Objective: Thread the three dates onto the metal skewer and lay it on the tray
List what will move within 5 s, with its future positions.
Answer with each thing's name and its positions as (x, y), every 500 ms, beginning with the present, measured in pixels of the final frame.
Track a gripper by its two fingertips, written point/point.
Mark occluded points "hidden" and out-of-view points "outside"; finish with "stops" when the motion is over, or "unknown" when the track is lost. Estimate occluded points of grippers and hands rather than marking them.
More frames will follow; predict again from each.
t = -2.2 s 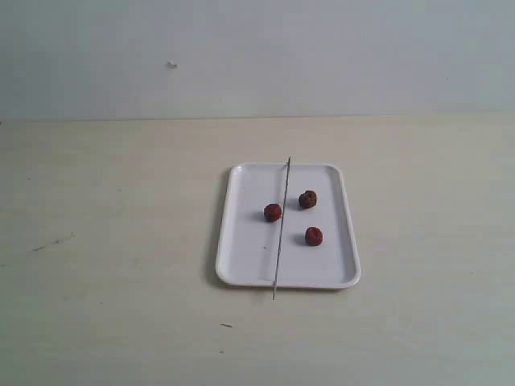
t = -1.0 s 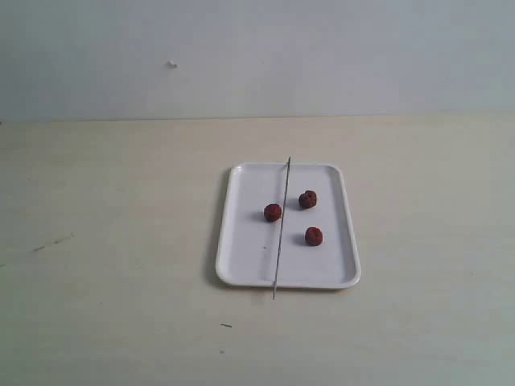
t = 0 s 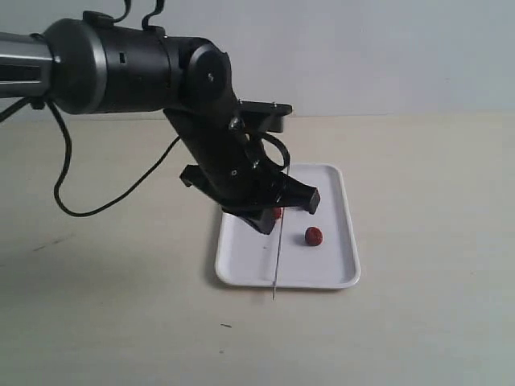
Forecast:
thin metal skewer: (282, 228) (282, 228) (282, 228) (282, 228) (282, 228) (282, 228) (280, 228) (280, 200) (282, 162) (201, 180) (116, 227)
dark brownish-red date: hidden (307, 199) (307, 199) (307, 199) (307, 199) (307, 199) (307, 199) (318, 202) (333, 207) stops
robot's left gripper: (270, 230)/(271, 230) (272, 256)/(275, 256) (269, 240)/(296, 247) (270, 244)/(295, 251) (268, 255)/(292, 263) (267, 256)/(293, 262) (268, 259)/(292, 264) (279, 261)/(281, 262) (278, 210)/(280, 211) (173, 215)/(175, 217) (78, 259)/(79, 260)

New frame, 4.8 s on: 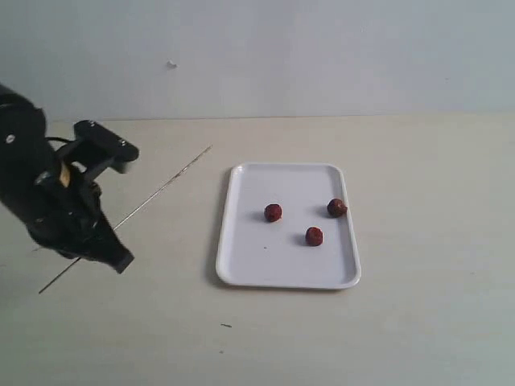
thin metal skewer: (126, 220) (101, 237) (102, 240) (100, 253) (104, 265) (109, 256) (111, 256) (112, 255) (112, 255) (124, 268) (150, 296)
dark red date: (273, 212) (273, 212) (273, 212) (273, 212) (273, 212) (273, 212) (273, 212) (273, 212) (274, 213) (270, 205) (263, 187)
robot's left gripper: (98, 253)/(100, 254) (72, 272)/(74, 273) (73, 274)/(75, 275) (69, 281)/(70, 282) (77, 294)/(78, 295) (83, 292)/(84, 293) (84, 292)/(86, 293) (85, 291)/(87, 292) (85, 291)/(87, 292) (91, 301)/(93, 302) (126, 335)/(128, 336)
robot's right gripper: outside outside outside (341, 154)/(342, 154) (282, 183)/(307, 185) (264, 203)/(295, 205) (259, 210)/(288, 213) (258, 218)/(287, 222) (262, 219)/(284, 222) (261, 213)/(278, 216) (254, 193)/(271, 195)

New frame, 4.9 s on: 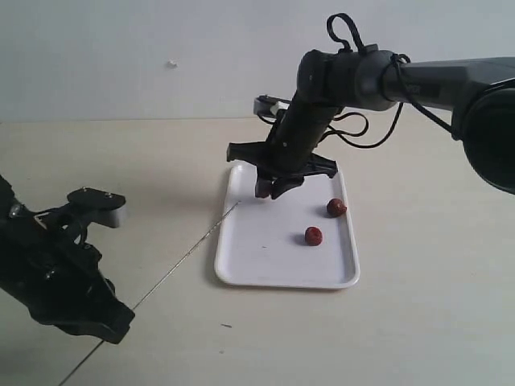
thin metal skewer: (147, 295) (169, 294) (190, 279) (192, 265) (194, 260) (194, 255) (193, 250) (195, 236) (199, 236) (204, 235) (211, 228)
dark red date: (264, 189) (256, 177) (251, 171) (244, 165) (241, 161) (237, 159) (229, 156) (229, 153) (232, 156) (238, 154) (252, 145)
robot's left gripper: (123, 334)/(125, 335) (152, 336)/(154, 336) (175, 328)/(176, 328) (181, 305)/(182, 305) (184, 298)/(186, 298) (186, 295)/(187, 295) (186, 292)/(188, 292) (188, 274)/(189, 274) (195, 263)/(196, 263) (198, 270)/(199, 270) (200, 264)/(202, 264)
robot's right gripper: (255, 195)/(272, 198) (247, 181)/(263, 185) (239, 175)/(255, 180) (235, 169)/(250, 174) (231, 164)/(247, 170) (229, 164)/(244, 170) (218, 159)/(233, 166) (218, 156)/(232, 163) (217, 156)/(231, 163) (216, 157)/(231, 163) (223, 127)/(239, 132)

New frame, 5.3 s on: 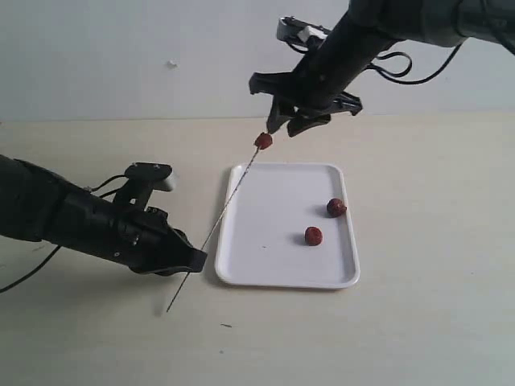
thin metal skewer: (216, 224) (226, 227) (217, 225) (194, 219) (176, 215) stops
dark red date: (263, 141) (284, 141) (277, 138) (251, 133) (230, 129) stops
robot's left gripper: (202, 263)/(203, 264) (208, 274)/(209, 274) (199, 275)/(200, 276) (169, 261)/(171, 262) (160, 259)/(162, 259) stops
robot's right gripper: (266, 129)/(288, 133) (298, 113)/(320, 119) (342, 123)/(365, 120) (319, 178)/(336, 165) (318, 236)/(319, 208) (316, 246)/(312, 216) (321, 255)/(318, 225) (322, 258)/(320, 227) (312, 258)/(311, 227) (311, 253)/(311, 232) (312, 252)/(313, 235)

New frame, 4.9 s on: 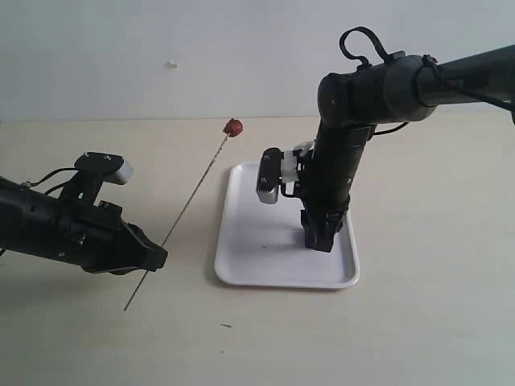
thin metal skewer: (179, 215) (180, 215) (182, 214) (183, 214) (207, 218) (205, 198) (204, 193) (205, 188) (206, 185) stops
dark red date: (233, 128) (236, 128) (246, 130) (256, 142) (285, 161) (280, 140) (278, 134) (278, 127) (279, 121) (281, 115) (282, 117)
dark red date: hidden hidden hidden hidden (311, 123) (300, 114) (298, 110) stops
robot's left gripper: (164, 259)/(165, 259) (164, 259)/(165, 259) (160, 258)/(161, 258) (149, 253)/(150, 254) (156, 263)/(157, 264) (157, 241)/(158, 242) (160, 235)/(160, 236) (163, 232)/(163, 233) (168, 228)/(169, 230) stops
robot's right gripper: (311, 251)/(312, 234) (312, 251)/(314, 236) (318, 248)/(321, 236) (307, 164)/(316, 158) (291, 120)/(302, 123) (286, 114)/(297, 119) (283, 110)/(294, 116) (281, 107)/(291, 113) stops

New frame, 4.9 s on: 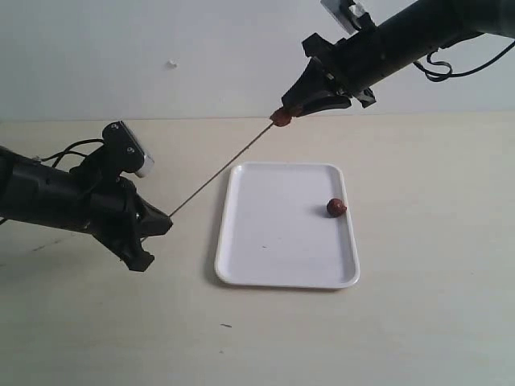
thin metal skewer: (208, 183) (208, 184) (205, 185) (205, 185) (205, 185) (208, 185) (212, 181) (215, 175) (219, 173) (221, 170) (221, 169)
dark red date: (282, 117) (284, 120) (281, 121) (281, 121) (281, 121) (273, 126) stops
dark red date: (295, 108) (300, 104) (299, 109) (296, 105) (297, 108) (285, 112) (280, 111) (286, 104) (299, 96) (304, 91) (303, 88)
robot's left gripper: (169, 225)/(170, 227) (169, 226)/(170, 227) (167, 225)/(168, 226) (167, 225)/(168, 226) (166, 225)/(167, 226) (170, 226)/(170, 227) (181, 218)/(182, 219) (184, 214)/(184, 215) (192, 208)/(192, 210) stops
robot's right gripper: (280, 106)/(291, 113) (287, 101)/(298, 108) (286, 107)/(297, 114) (283, 103)/(294, 111) (283, 107)/(294, 114) (265, 116)/(276, 122) (264, 111)/(276, 117) (263, 109)/(275, 116) (260, 106)/(286, 119) (275, 72)/(299, 88) (276, 69)/(299, 84)

